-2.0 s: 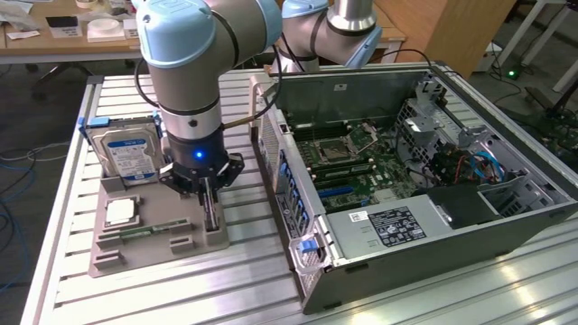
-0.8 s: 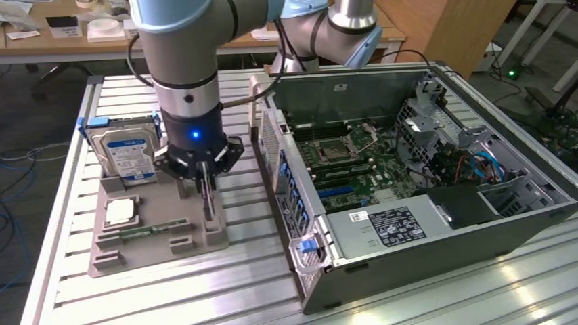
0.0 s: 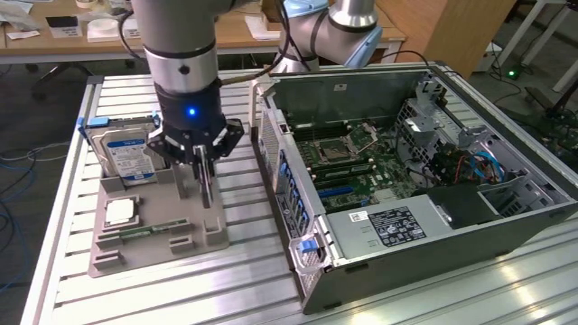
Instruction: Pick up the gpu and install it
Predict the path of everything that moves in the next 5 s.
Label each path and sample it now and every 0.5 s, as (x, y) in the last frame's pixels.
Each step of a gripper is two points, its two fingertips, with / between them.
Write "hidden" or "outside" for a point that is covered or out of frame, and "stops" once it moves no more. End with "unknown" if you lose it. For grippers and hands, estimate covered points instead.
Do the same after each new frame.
graphics card: (202, 171) (201, 160) (199, 149) (198, 138) (197, 127) (195, 113) (193, 98) (192, 93) (200, 93) (217, 91) (232, 90)
gripper: (209, 174)/(197, 175) (208, 164)/(196, 166) (207, 154)/(194, 156) (206, 144)/(193, 145) (204, 132)/(191, 134) (203, 120)/(189, 121) (201, 106)/(186, 108) (201, 102)/(186, 103) (207, 101)/(192, 103) (223, 100)/(209, 101) (237, 99)/(223, 100)

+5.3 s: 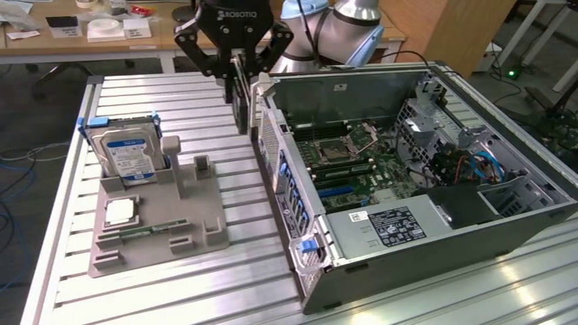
graphics card: (240, 89) (254, 89) (269, 88) (286, 88) (302, 87) (317, 86) (333, 85) (348, 85) (361, 84) (375, 84) (387, 84)
gripper: (243, 99)/(229, 100) (255, 98)/(241, 99) (271, 97)/(258, 98) (286, 96)/(274, 97) (301, 95)/(289, 96) (316, 94)/(304, 95) (330, 93)/(319, 94) (344, 92)/(333, 93) (357, 92)/(346, 92) (370, 91)/(360, 92) (383, 90)/(373, 91)

